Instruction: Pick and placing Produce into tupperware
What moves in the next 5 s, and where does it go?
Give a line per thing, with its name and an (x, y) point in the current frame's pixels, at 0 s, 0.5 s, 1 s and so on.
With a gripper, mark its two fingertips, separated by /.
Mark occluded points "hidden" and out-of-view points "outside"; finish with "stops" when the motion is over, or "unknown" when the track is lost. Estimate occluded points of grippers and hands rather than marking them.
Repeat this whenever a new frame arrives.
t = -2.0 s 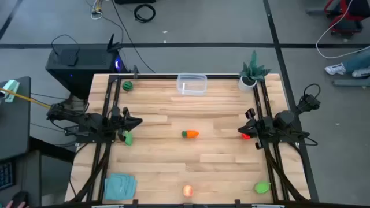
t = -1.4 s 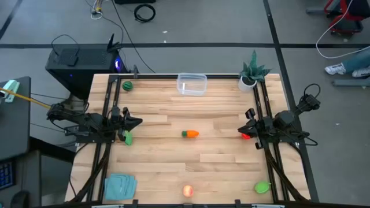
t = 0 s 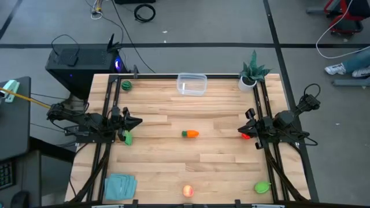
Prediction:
robot's left gripper: (142, 120)/(142, 121) (143, 117)/(143, 117) (142, 113)/(142, 113) (140, 107)/(140, 107) (140, 107)/(140, 108) (142, 113)/(142, 114) (143, 120)/(143, 120) stops
robot's right gripper: (238, 130)/(237, 129) (238, 130)/(237, 129) (238, 130)/(237, 129) (241, 128)/(241, 126) (236, 115)/(236, 115) (214, 113)/(214, 113) (198, 123)/(198, 123) (195, 133)/(195, 130) (190, 132)/(190, 120) (188, 138)/(188, 127) (185, 140)/(184, 129)

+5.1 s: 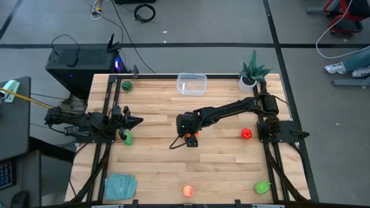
orange toy carrot: (190, 133) (190, 133) (190, 133) (190, 133) (190, 133) hidden hidden hidden (193, 73) (194, 80) (195, 86)
robot's left gripper: (143, 120)/(143, 120) (143, 119)/(143, 120) (143, 120)/(143, 120) (143, 120)/(143, 120) (143, 120)/(143, 120) (143, 120)/(143, 120) (141, 117)/(141, 118) (141, 115)/(141, 115) (140, 106)/(140, 106) (141, 97)/(141, 97) (141, 96)/(142, 96)
robot's right gripper: (185, 140)/(185, 129) (189, 140)/(188, 129) (188, 137)/(188, 126) (191, 138)/(191, 128) (190, 135)/(191, 130) (188, 134)/(189, 129) (185, 115)/(188, 111) (187, 85)/(190, 81) (192, 77)/(195, 73) (194, 83)/(196, 79) (194, 87)/(196, 83)

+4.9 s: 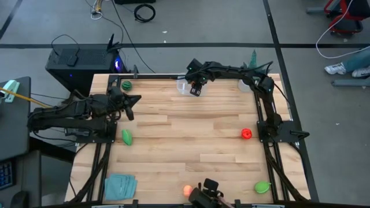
robot's right gripper: (194, 87)/(196, 83) (194, 87)/(196, 82) (194, 88)/(196, 82) (194, 85)/(197, 79) (197, 87)/(197, 87) (214, 105)/(214, 105) (229, 120)/(229, 120) (227, 124)/(231, 117) (244, 128)/(249, 120) (252, 132)/(255, 122) (251, 132)/(255, 122)

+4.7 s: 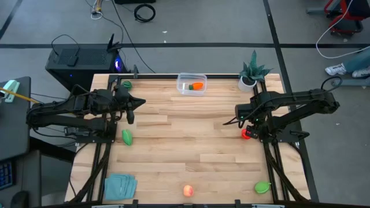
robot's right gripper: (252, 132)/(255, 122) (248, 132)/(251, 123) (244, 134)/(248, 125) (245, 135)/(248, 127) (242, 136)/(245, 127) (242, 138)/(247, 126) (243, 137)/(247, 124) (244, 138)/(247, 125) (244, 140)/(248, 127) (242, 141)/(246, 129) (243, 143)/(246, 130)

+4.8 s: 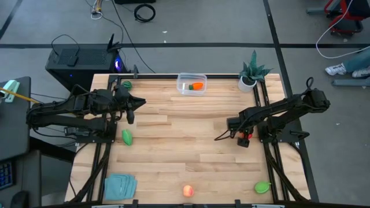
red toy tomato: (247, 134) (247, 134) (246, 134) (245, 133) (238, 131) (232, 128) (223, 111) (209, 90) (200, 83) (198, 84) (198, 87)
robot's right gripper: (242, 143)/(246, 130) (244, 142)/(246, 130) (244, 140)/(246, 132) (242, 140)/(245, 132) (238, 139)/(243, 132) (228, 137)/(233, 131) (214, 117)/(220, 110) (203, 95)/(209, 87) (193, 84)/(199, 77) (194, 88)/(200, 82) (194, 90)/(200, 84)

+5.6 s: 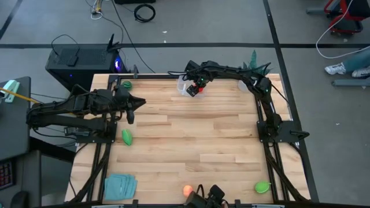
robot's left gripper: (146, 100)/(146, 102) (146, 100)/(146, 102) (146, 100)/(146, 101) (146, 101)/(146, 101) (149, 105)/(149, 105) (146, 122)/(146, 122) (128, 144)/(128, 144) (124, 142)/(126, 142) (116, 142)/(126, 142) (123, 143)/(132, 142) (124, 142)/(133, 140)
robot's right gripper: (194, 91)/(201, 85) (194, 89)/(201, 82) (195, 85)/(200, 78) (209, 104)/(209, 103) (231, 135)/(231, 135) (235, 142)/(235, 142) (232, 143)/(232, 143) (224, 148)/(224, 148) (224, 148)/(224, 148) (223, 149)/(223, 149) (221, 146)/(221, 146)

